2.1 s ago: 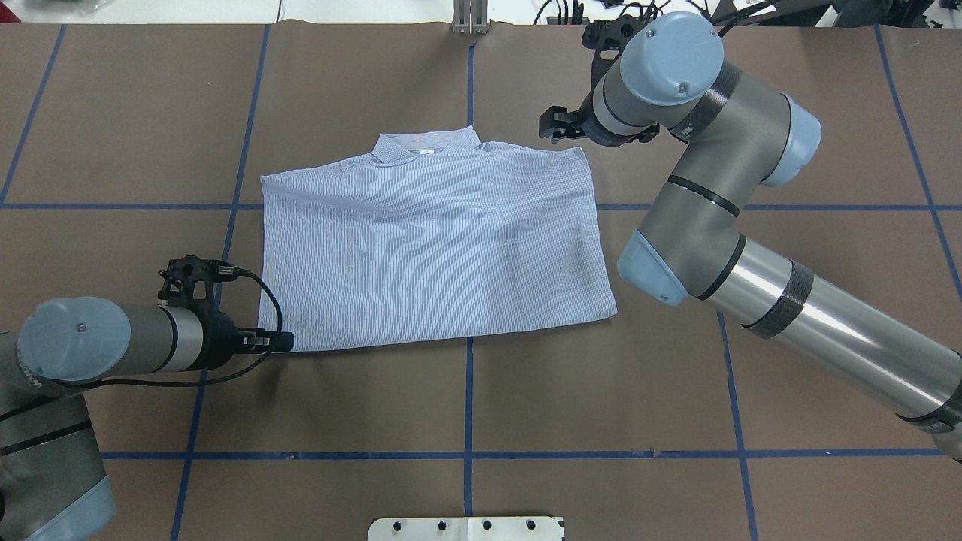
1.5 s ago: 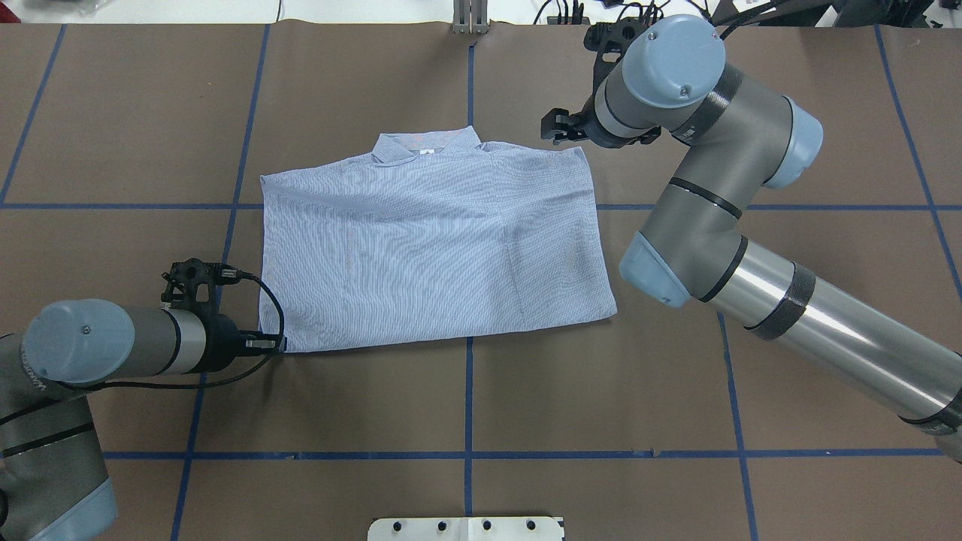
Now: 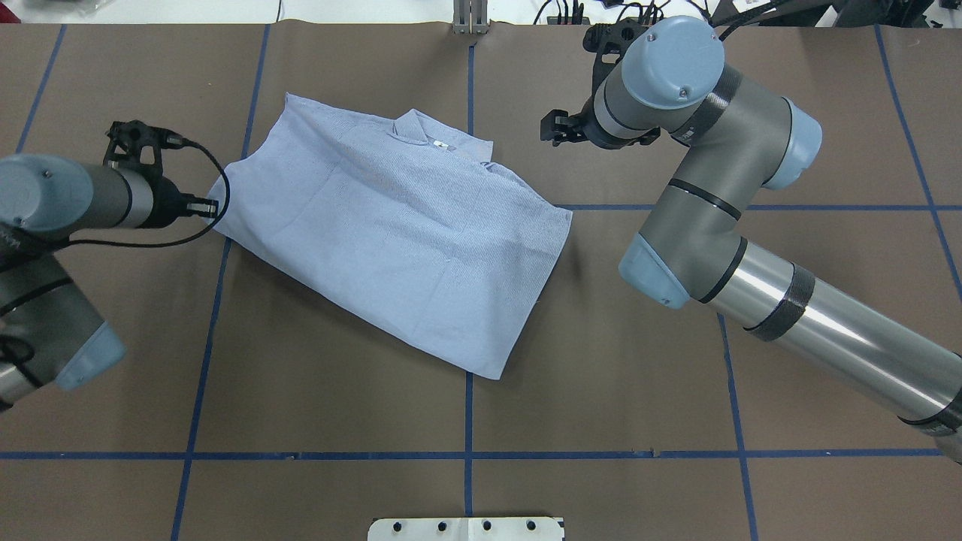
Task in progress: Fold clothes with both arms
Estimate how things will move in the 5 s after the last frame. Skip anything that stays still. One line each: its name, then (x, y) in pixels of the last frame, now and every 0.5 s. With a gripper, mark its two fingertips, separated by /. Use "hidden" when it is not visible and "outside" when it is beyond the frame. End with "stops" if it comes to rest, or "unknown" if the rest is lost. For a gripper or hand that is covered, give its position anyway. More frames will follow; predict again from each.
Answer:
light blue striped shirt: (395, 230) (382, 204) (378, 197) (376, 191) stops
robot's left gripper: (211, 207)/(211, 207) (234, 101)/(234, 102) (281, 54)/(282, 54) (245, 61)/(281, 71) (227, 70)/(274, 83) (225, 78)/(273, 89) stops
robot's right gripper: (556, 140)/(613, 142) (554, 141)/(611, 143) (543, 146)/(600, 149) (498, 173)/(555, 185) (476, 237)/(524, 265) (471, 259)/(512, 288) (472, 258)/(511, 285) (467, 261)/(501, 285) (467, 265)/(499, 286) (474, 270)/(487, 279) (471, 263)/(472, 264)

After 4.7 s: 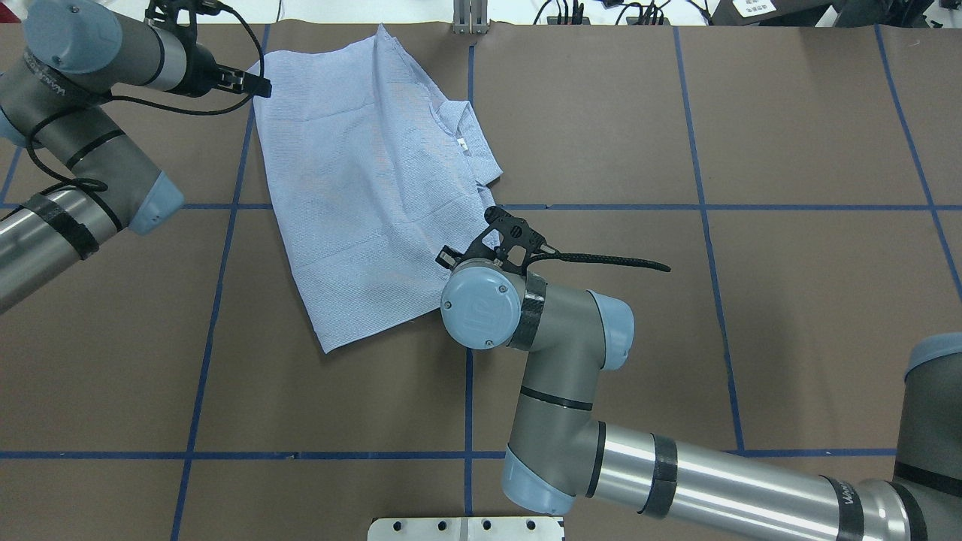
light blue striped shirt: (374, 188) (373, 185) (372, 184) (371, 183) (371, 183) (371, 183) (371, 183) (371, 182) (387, 195) (410, 229) (424, 282)
robot's left gripper: (223, 80)/(270, 91) (223, 90)/(271, 96) (256, 205)/(302, 201) (297, 290)/(341, 280) (314, 318)/(347, 305) (322, 334)/(354, 321) (326, 340)/(358, 328) (335, 335)/(352, 328) (351, 328)/(351, 328) (343, 342)/(343, 342) (325, 368)/(325, 368)
robot's right gripper: (475, 268)/(477, 270) (470, 259)/(471, 260) (470, 255)/(471, 256) (469, 254)/(470, 255) (469, 254)/(471, 255) (471, 254)/(472, 254) (471, 254)/(472, 254) (471, 252)/(472, 253) (486, 252)/(487, 253) (515, 284)/(517, 285) (542, 327)/(544, 328)

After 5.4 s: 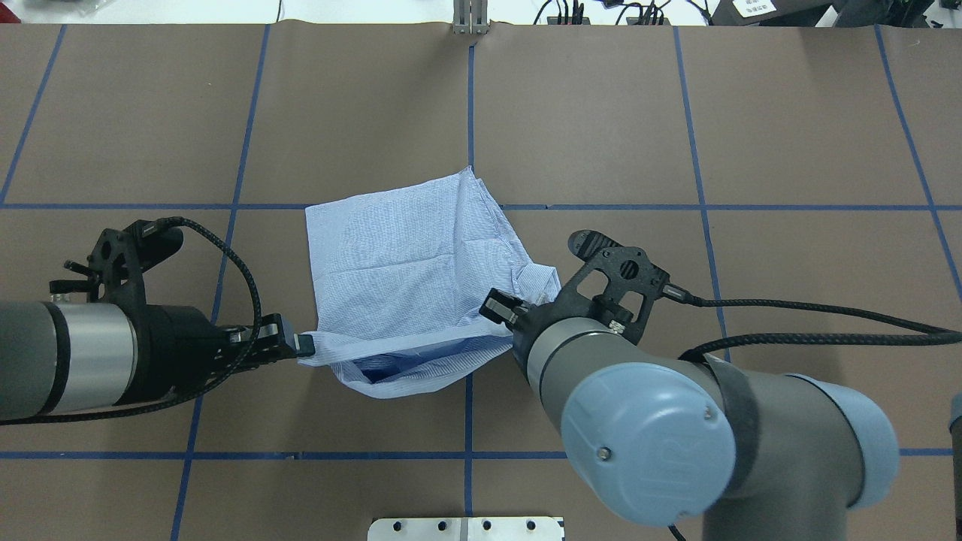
light blue striped shirt: (421, 280) (417, 277) (412, 268) (411, 254) (410, 244) stops
robot's left gripper: (314, 346)/(314, 345) (329, 272)/(329, 271) (318, 210)/(318, 210) (311, 177)/(312, 177) (308, 170)/(308, 170) (287, 158)/(315, 154) (213, 118)/(269, 123) (51, 95)/(113, 120) outside outside outside
robot's right gripper: (522, 312)/(524, 313) (477, 247)/(479, 248) (440, 185)/(442, 186) (447, 174)/(449, 175) (458, 178)/(460, 179) (448, 160)/(475, 170) (469, 127)/(526, 142) (671, 114)/(736, 111) (948, 124)/outside outside outside

